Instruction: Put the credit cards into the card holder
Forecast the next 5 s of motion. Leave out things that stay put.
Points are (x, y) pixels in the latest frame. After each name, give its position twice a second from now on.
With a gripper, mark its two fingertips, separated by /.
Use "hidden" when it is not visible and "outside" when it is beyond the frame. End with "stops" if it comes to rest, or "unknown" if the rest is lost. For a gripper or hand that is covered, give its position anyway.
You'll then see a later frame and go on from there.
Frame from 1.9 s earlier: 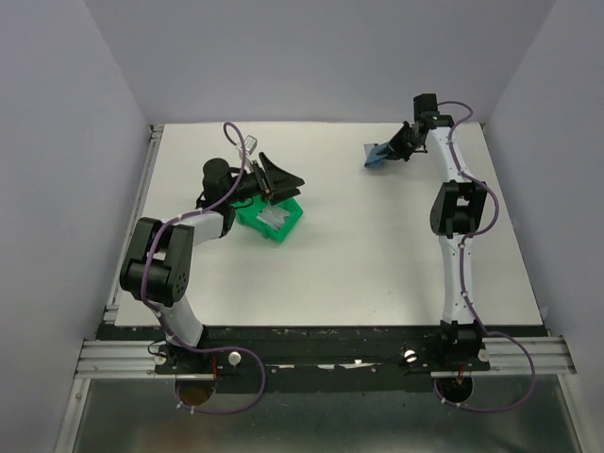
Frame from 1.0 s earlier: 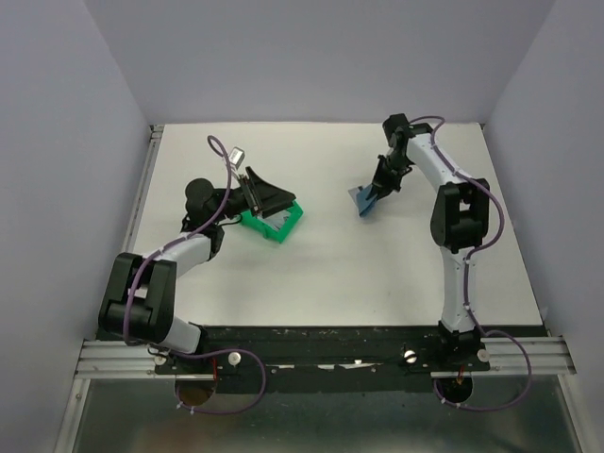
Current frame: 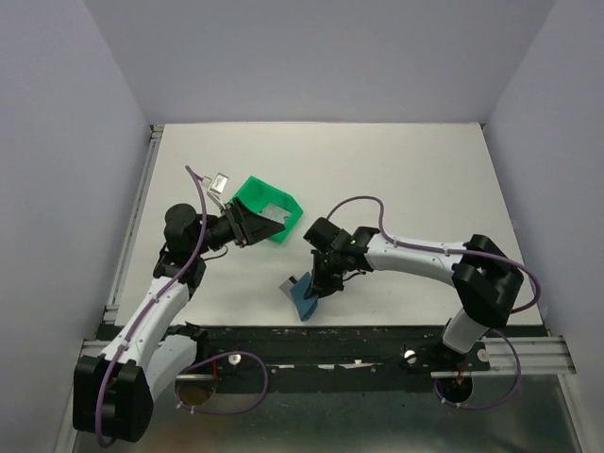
blue card holder: (305, 296) (323, 274) (341, 251) (338, 238) (339, 234) (341, 231) (342, 231) (343, 232) (343, 232) (345, 233) (353, 235)
robot's left gripper: (277, 226)/(283, 224) (274, 224)/(282, 220) (302, 236)/(313, 233) (323, 234)/(332, 231) (333, 226)/(333, 226) (334, 223)/(334, 223) (335, 224)/(335, 224) (335, 224)/(335, 224) (336, 224)/(336, 224) (336, 224)/(336, 224) (340, 228)/(340, 228)
robot's right gripper: (311, 296)/(311, 296) (352, 255)/(352, 255) (358, 258)/(358, 258) (339, 242)/(339, 242) (350, 232)/(356, 235) (365, 233)/(373, 238) (355, 236)/(361, 239) (360, 237)/(366, 240) (368, 235)/(375, 238) (365, 234)/(372, 237) (358, 233)/(363, 236)

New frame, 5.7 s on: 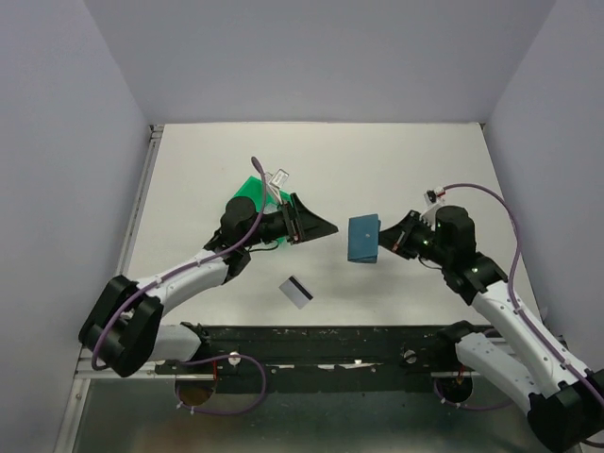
blue card holder: (363, 239) (370, 250) (372, 270) stops
grey card with black stripe: (295, 292) (295, 292) (295, 292) (295, 292) (296, 294) (297, 309) (294, 324) (294, 324) (297, 326) (307, 321) (324, 285)
robot's left gripper: (329, 230)/(337, 227) (299, 250)/(318, 247) (278, 281)/(299, 276) (276, 285)/(286, 282) (291, 273)/(298, 273) (301, 293)/(307, 293) (287, 300)/(298, 299) (281, 310)/(281, 310) (290, 318)/(290, 318) (292, 322)/(292, 322) (278, 272)/(297, 272)
robot's right gripper: (374, 237)/(374, 237) (376, 241)/(378, 241) (375, 250)/(391, 251) (335, 266)/(342, 266) (340, 269)/(346, 269) (344, 278)/(351, 278) (339, 294)/(348, 293) (314, 337)/(326, 337) (296, 331)/(309, 335) (299, 329)/(299, 329) (323, 280)/(323, 280)

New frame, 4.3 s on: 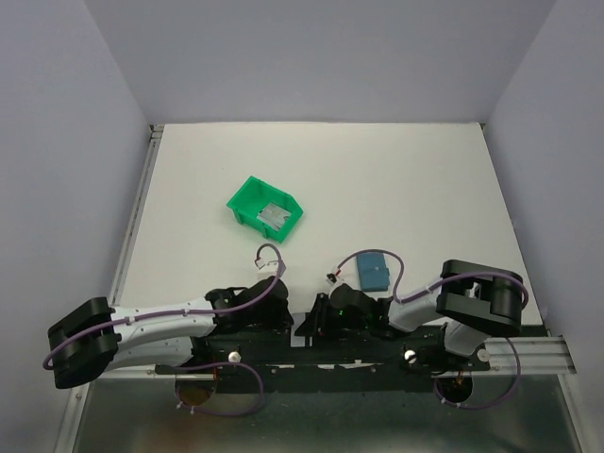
grey card with black stripe: (301, 329) (315, 309) (326, 274) (321, 275) (319, 276) (317, 275) (316, 275) (320, 262) (319, 260) (320, 256) (386, 249)
robot's left gripper: (293, 322)/(293, 322) (276, 299)/(293, 297) (286, 250)/(305, 253) (304, 246)/(311, 248) (300, 246)/(313, 250) (299, 243)/(312, 248) (309, 246)/(317, 251) (317, 251)/(317, 251) (314, 247)/(314, 247) (315, 243)/(315, 243) (313, 245)/(327, 243)
robot's right gripper: (297, 331)/(301, 332) (311, 309)/(311, 309) (314, 279)/(314, 279) (314, 279)/(314, 279) (315, 279)/(315, 279) (314, 284)/(314, 284) (312, 278)/(312, 278) (316, 265)/(316, 265) (321, 257)/(321, 255) (320, 254)/(320, 254) (386, 246)/(386, 246)

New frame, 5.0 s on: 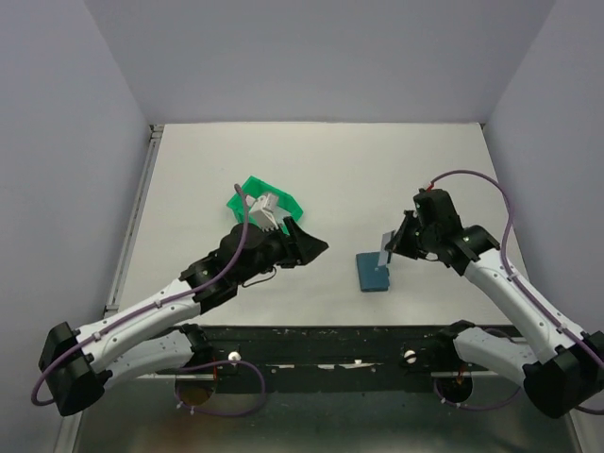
blue card holder: (373, 272) (373, 272) (373, 272) (369, 270) (364, 267) (359, 263) (350, 267) (366, 265) stops
grey card with black stripe: (386, 249) (397, 271) (394, 274) (385, 273) (373, 270) (358, 269) (357, 274) stops
robot's left gripper: (313, 245)/(327, 244) (333, 267)/(335, 266) (353, 269)/(353, 269) (353, 277)/(353, 277) (353, 277)/(353, 277) (352, 280)/(352, 280) (338, 287)/(338, 287) (339, 240)/(339, 240) (364, 239)/(364, 239) (376, 244)/(376, 244) (368, 253)/(368, 253)
robot's right gripper: (387, 248)/(387, 248) (400, 269)/(400, 269) (395, 273)/(395, 273) (385, 273)/(385, 273) (367, 268)/(367, 268) (355, 268)/(355, 268) (356, 272)/(356, 272) stops

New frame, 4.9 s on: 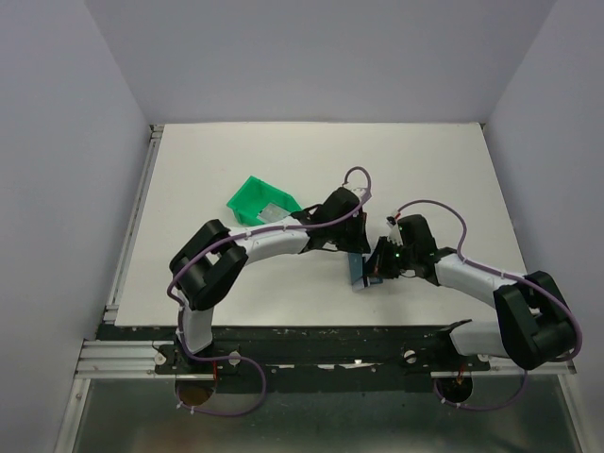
blue card holder: (365, 268) (356, 270) (358, 269) (361, 269) (362, 269) (362, 269) (362, 269) (362, 269) (362, 269) (357, 268) (350, 268)
grey card with black stripe: (361, 274) (364, 277) (366, 278) (367, 278) (376, 273) (385, 271) (391, 272) (393, 273) (389, 275) (380, 275) (370, 273)
robot's left gripper: (371, 251)/(371, 251) (345, 273)/(345, 273) (351, 270)/(351, 270) stops
robot's right gripper: (360, 272)/(360, 272) (364, 275)/(364, 275) (367, 277)/(367, 277) (365, 277)/(365, 277) (374, 266)/(374, 266) (392, 273)/(392, 273) (394, 272)/(394, 272) (391, 272)/(391, 272) (390, 274)/(390, 274) (373, 271)/(373, 271) (364, 272)/(364, 272)

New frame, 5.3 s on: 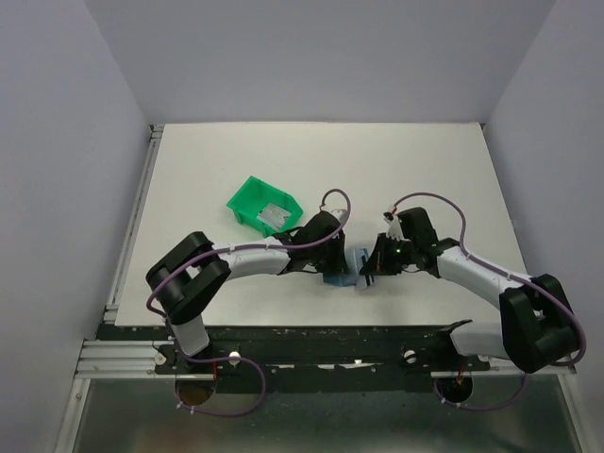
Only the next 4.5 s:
blue card holder: (346, 267) (342, 266) (342, 268) (337, 271) (335, 272) (333, 272) (328, 273) (325, 274) (321, 275) (319, 274)
grey card with black stripe: (364, 273) (359, 270) (357, 270) (355, 270) (355, 271) (357, 272) (355, 274) (348, 273) (339, 274) (326, 278)
robot's left gripper: (349, 271)/(349, 271) (354, 263)/(354, 263) (358, 256)/(358, 256) (350, 267)/(350, 267) (343, 275)/(343, 275) (341, 272)/(341, 272) (328, 280)/(328, 280) (324, 284)/(324, 284) (319, 282)/(319, 282) (313, 278)/(313, 278)
robot's right gripper: (361, 272)/(361, 272) (356, 270)/(356, 270) (355, 269)/(355, 269) (355, 270)/(355, 270) (353, 270)/(353, 270) (360, 272)/(360, 272) (355, 275)/(355, 275) (348, 272)/(348, 272) (341, 269)/(341, 269) (323, 278)/(323, 278)

